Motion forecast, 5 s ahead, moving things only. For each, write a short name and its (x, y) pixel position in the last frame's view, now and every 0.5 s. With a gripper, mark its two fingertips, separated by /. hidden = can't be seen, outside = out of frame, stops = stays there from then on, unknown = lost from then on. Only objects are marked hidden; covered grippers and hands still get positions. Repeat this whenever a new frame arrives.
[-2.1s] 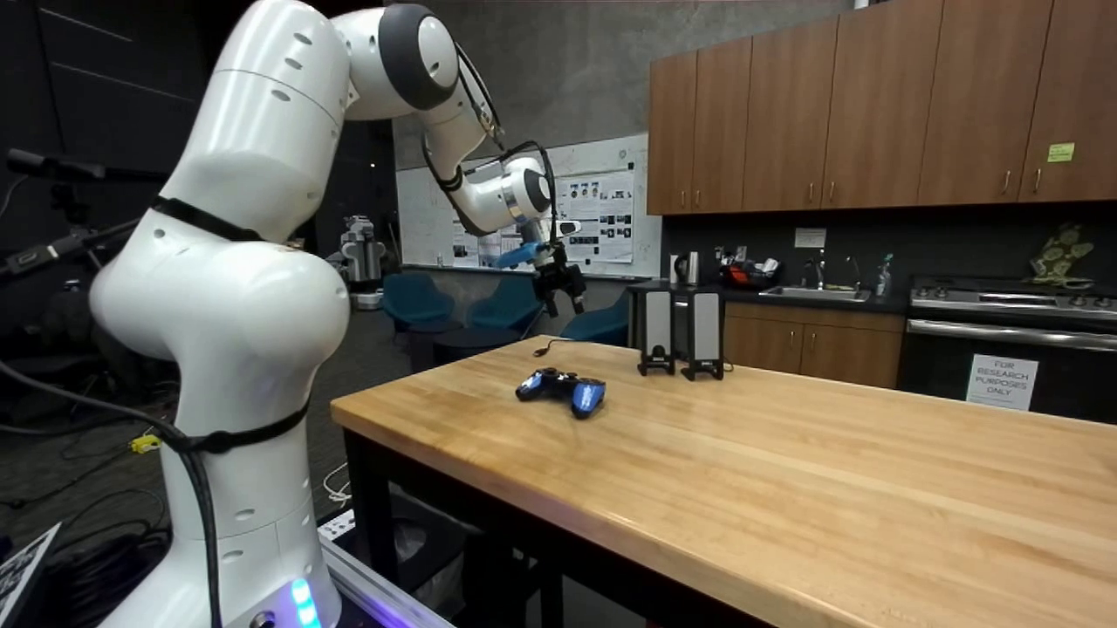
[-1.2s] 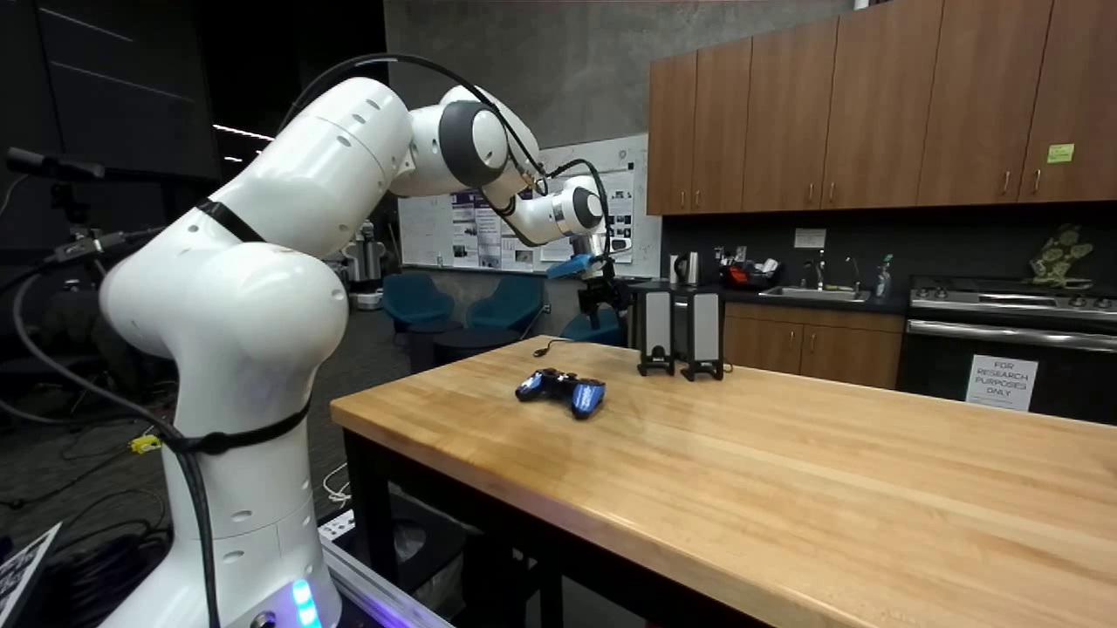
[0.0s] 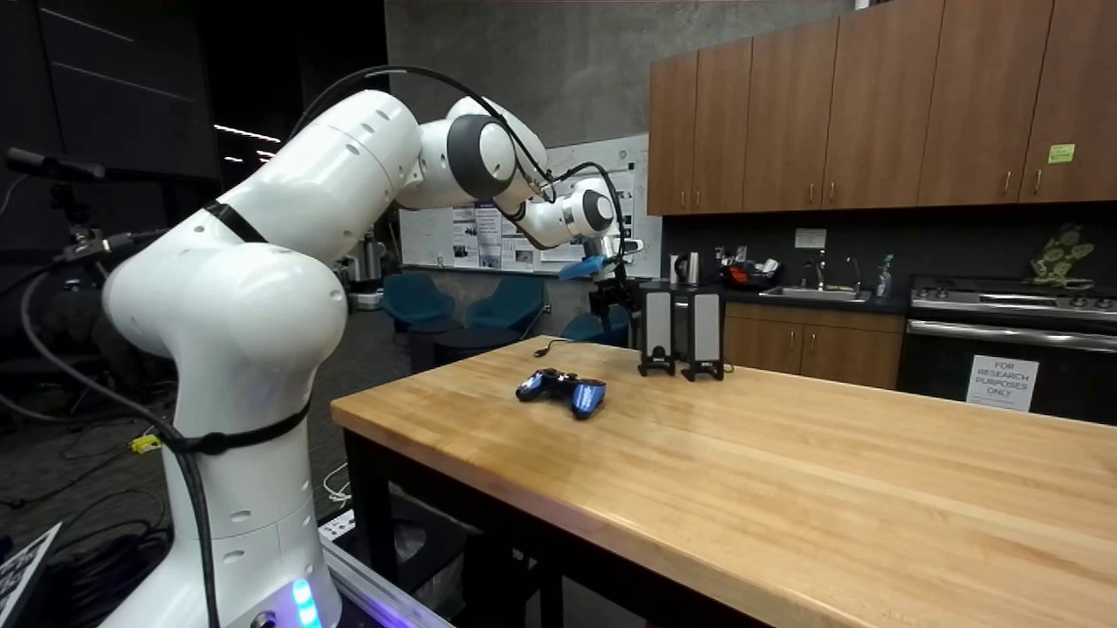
gripper: (634, 326)/(608, 329) (667, 322)/(634, 328) (658, 331)/(621, 336) (653, 332)/(615, 336) (644, 345)/(607, 347) (651, 346)/(614, 345) (646, 353)/(613, 349) (638, 353)/(616, 350) (636, 353)/(629, 352) (648, 355)/(646, 355) (648, 356)/(646, 356)

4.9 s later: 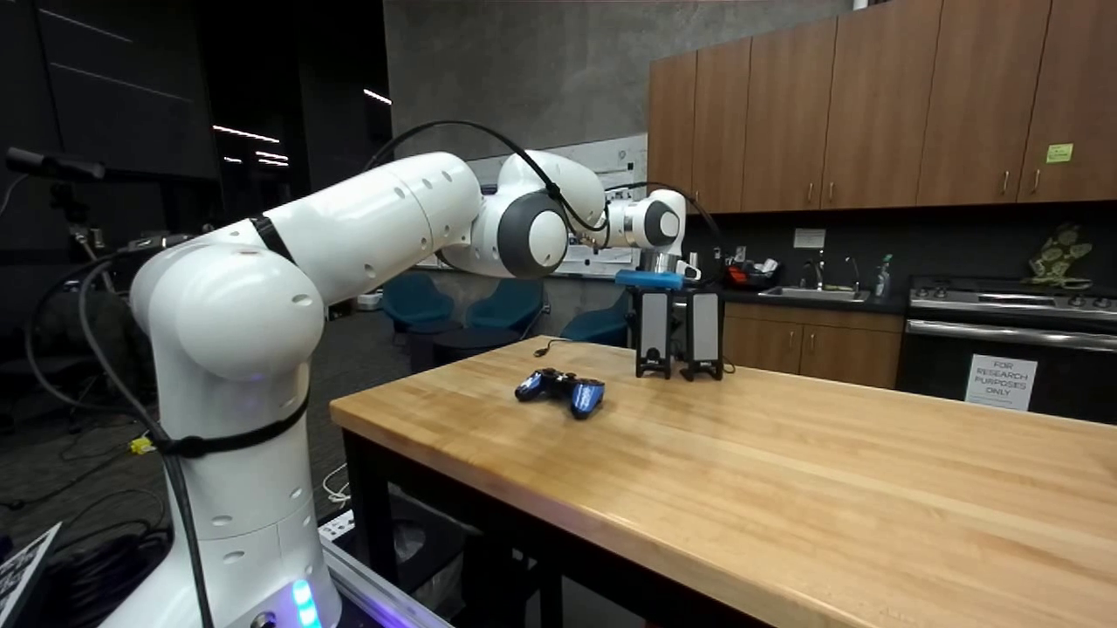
black and grey Dell speaker: (654, 333) (654, 333) (654, 331) (655, 332) (657, 334) (657, 339) (654, 347) (641, 359) (622, 373) stops
gripper: (648, 356)/(646, 356) (648, 356)/(646, 356) (657, 353)/(655, 353) (664, 355)/(662, 354) (664, 357)/(662, 357) (660, 362)/(658, 362) (655, 370)/(653, 370) (643, 384)/(641, 384) (626, 400)/(624, 400) (624, 390)/(607, 389) (628, 358)/(595, 360)

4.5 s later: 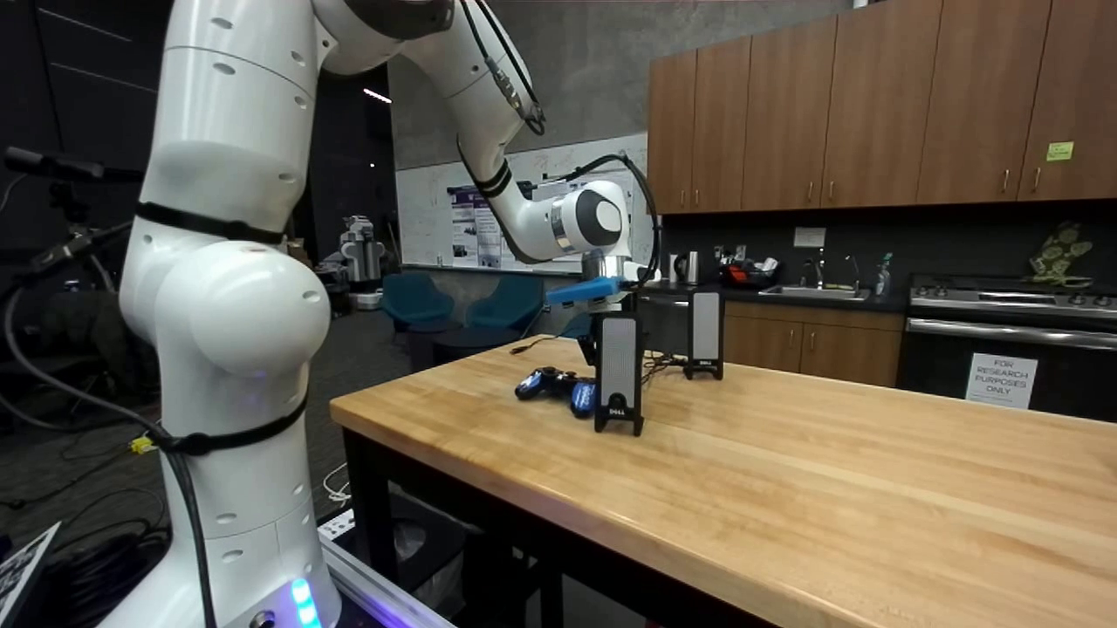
gripper: (624, 391)/(609, 391) (627, 361)/(595, 362) (628, 335)/(593, 338) (640, 320)/(606, 324) (661, 311)/(628, 316) (682, 307)/(647, 314) (698, 305)/(661, 313) (716, 315)/(677, 323) (721, 327)/(681, 335) (728, 331)/(686, 338) (727, 335)/(685, 342)

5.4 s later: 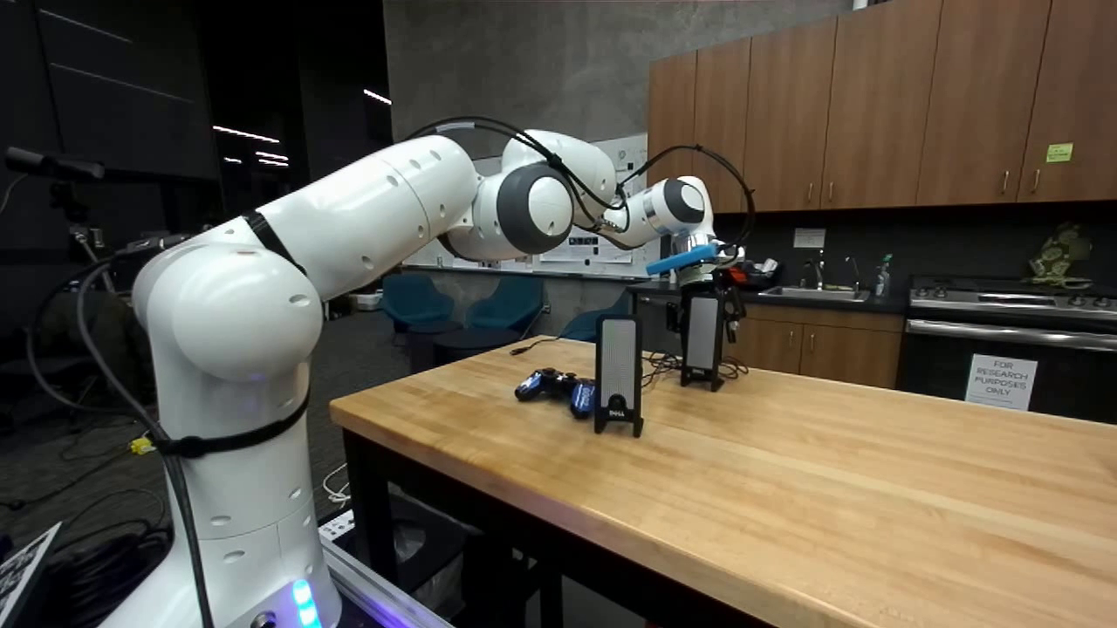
black speaker cable: (670, 366) (673, 368) (678, 371) (683, 375) stops
gripper: (729, 340)/(687, 348) (742, 345)/(698, 354) (743, 357)/(697, 365) (743, 356)/(693, 365) (746, 346)/(693, 357) (736, 340)/(688, 349) (708, 328)/(666, 335) (675, 330)/(638, 334) (670, 337)/(637, 339) (680, 335)/(647, 338) (683, 348)/(651, 349)

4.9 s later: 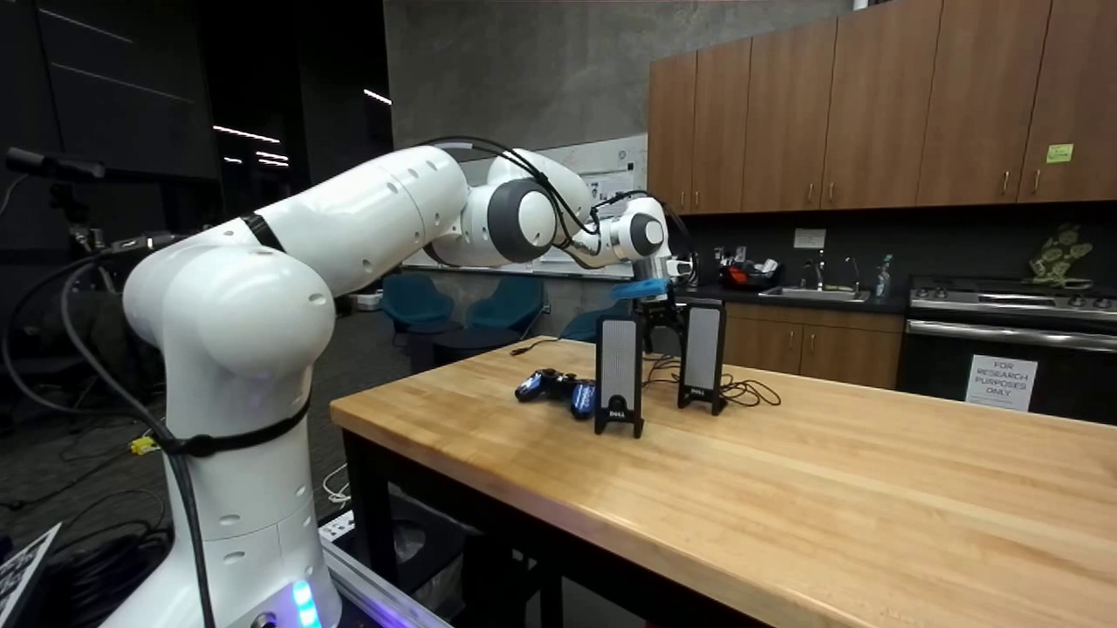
gripper: (683, 348)/(650, 349) (682, 345)/(650, 345) (682, 349)/(650, 348) (676, 350)/(659, 349) (670, 350)/(667, 350) (668, 328)/(666, 328) (671, 306)/(668, 306) (687, 291)/(685, 291) (698, 282)/(695, 282) (718, 286)/(714, 286) (714, 299)/(692, 298)

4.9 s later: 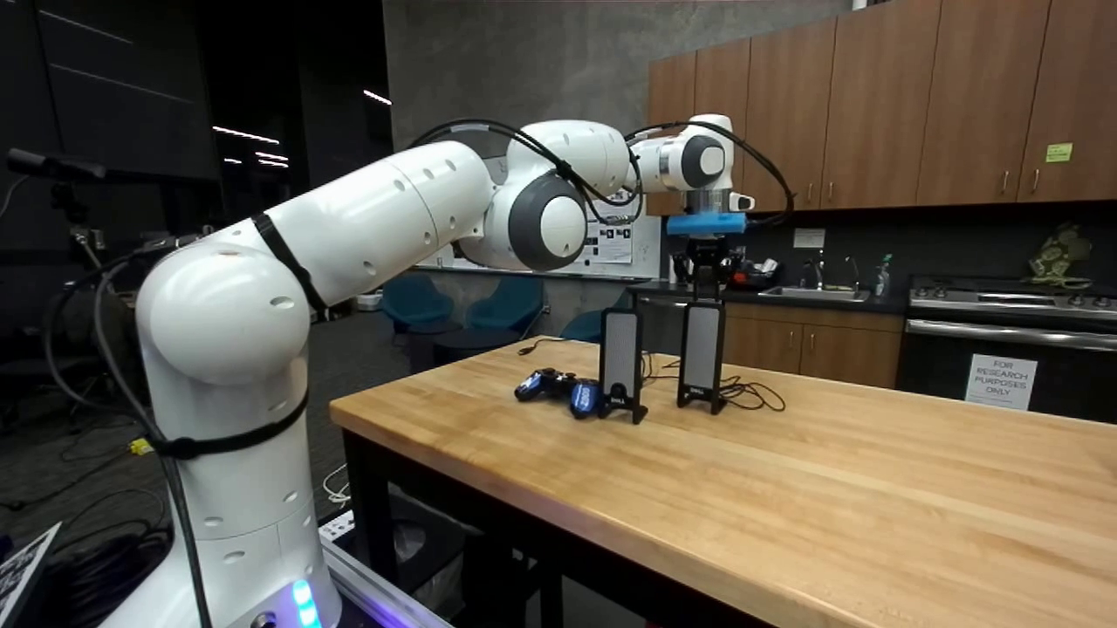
gripper: (715, 298)/(696, 297) (667, 317)/(633, 314) (650, 334)/(618, 329) (662, 338)/(630, 333) (658, 348)/(633, 345) (643, 354)/(639, 353) (645, 346)/(643, 345) (663, 330)/(662, 330) (675, 334)/(673, 334) (677, 339)/(675, 339) (682, 341)/(680, 340)

